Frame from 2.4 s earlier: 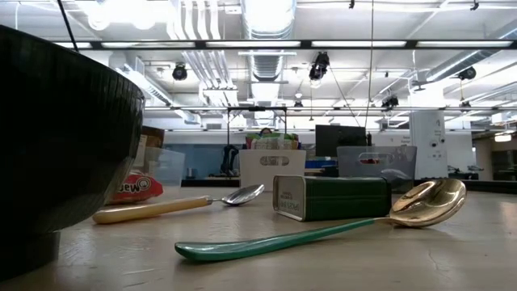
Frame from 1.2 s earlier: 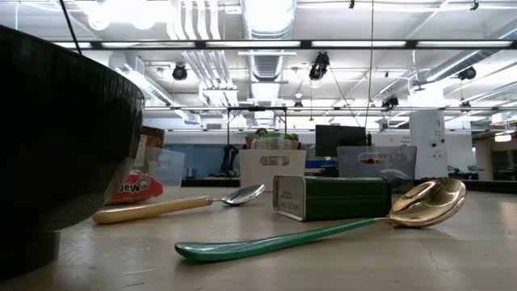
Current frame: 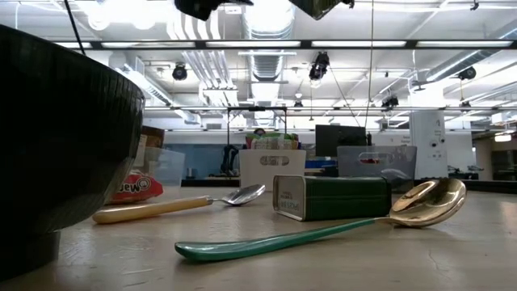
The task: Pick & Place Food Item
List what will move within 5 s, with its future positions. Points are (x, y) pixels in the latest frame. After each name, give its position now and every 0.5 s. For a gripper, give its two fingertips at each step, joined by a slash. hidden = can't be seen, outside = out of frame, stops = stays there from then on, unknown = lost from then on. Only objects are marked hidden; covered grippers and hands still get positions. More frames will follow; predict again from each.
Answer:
green tin can: (313, 0) (312, 1) (310, 2) (308, 3) (307, 6) (311, 9) (244, 44) (182, 81) (156, 117) (159, 137) (161, 143)
robot's left gripper: (252, 3)/outside (260, 13)/outside (272, 4)/outside outside outside (274, 3)/outside (242, 23)/outside (164, 75)/(177, 68) (149, 108)/(160, 107) (159, 125)/(169, 124) (164, 138)/(175, 137)
robot's right gripper: outside outside/(285, 2) outside outside outside/(282, 4) outside/(285, 8) outside/(302, 1) outside outside stops

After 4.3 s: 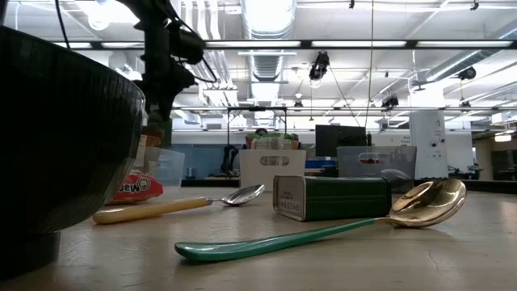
green tin can: (158, 134) (161, 140) (163, 147) (164, 152) (164, 154) (163, 158) stops
robot's left gripper: (153, 121)/(163, 120) (161, 132)/(171, 131) (165, 143)/(176, 142) (157, 157)/(170, 156) (157, 157)/(170, 156) (146, 156)/(173, 154) (139, 120)/(161, 113) (117, 86)/(127, 66) (13, 95)/outside outside outside

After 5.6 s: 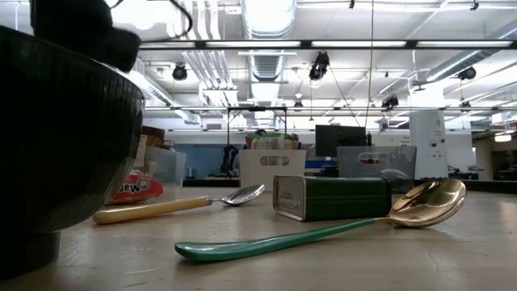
red ramen packet: (111, 188) (111, 187) (111, 187) (112, 186) (129, 171) (158, 164) (188, 185) stops
robot's left gripper: (73, 132)/(80, 108) (64, 155)/(61, 143) (83, 172)/(75, 169) (85, 175)/(80, 174) (86, 167)/(86, 167) (143, 96)/(143, 96) (182, 62)/(182, 62) (155, 101)/(156, 100) (138, 132)/(147, 117) (150, 152)/(154, 145) (140, 179)/(155, 163)

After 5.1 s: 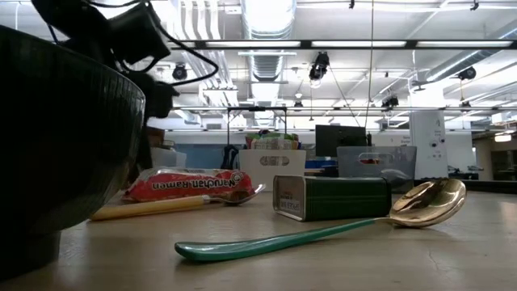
red ramen packet: (188, 185) (189, 185) (189, 185) (190, 185) (190, 184) (208, 167) (253, 105) (273, 55) (261, 57) (264, 46) (264, 41)
robot's left gripper: (137, 184)/(147, 168) (131, 198)/(124, 182) (139, 201)/(132, 184) (140, 204)/(137, 193) (136, 202)/(136, 200) (161, 175)/(161, 174) (221, 87)/(221, 87) (257, 28)/(257, 28) (246, 36)/(246, 36) (245, 25)/(245, 25) (243, 20)/(243, 20)

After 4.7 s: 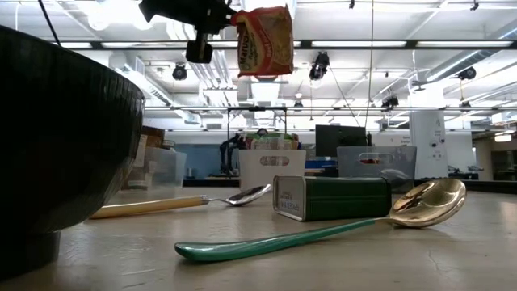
red ramen packet: (264, 42) (264, 40) (265, 51) (269, 67) (272, 109) (275, 134) (272, 146) (271, 149) stops
robot's left gripper: (244, 21)/(244, 21) (244, 21)/(244, 21) (252, 30)/(252, 30) (261, 44)/(261, 44) (266, 88)/(266, 88) (265, 115)/(265, 115) (261, 130)/(261, 129) (258, 136)/(258, 136) (257, 135)/(259, 132) (256, 134)/(259, 129) (256, 124)/(267, 97)

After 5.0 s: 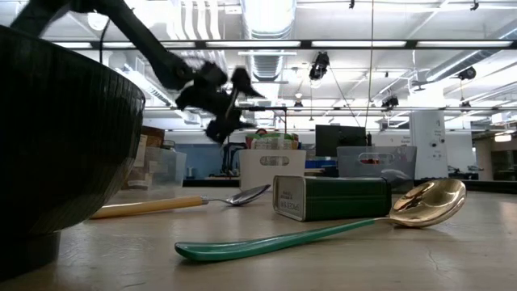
robot's left gripper: (256, 124)/(267, 97) (243, 45)/(238, 6) (148, 51)/(116, 11) (63, 102)/(52, 86) outside outside outside outside (20, 133)/(20, 132) (158, 39)/(158, 39) (221, 6)/(221, 6)

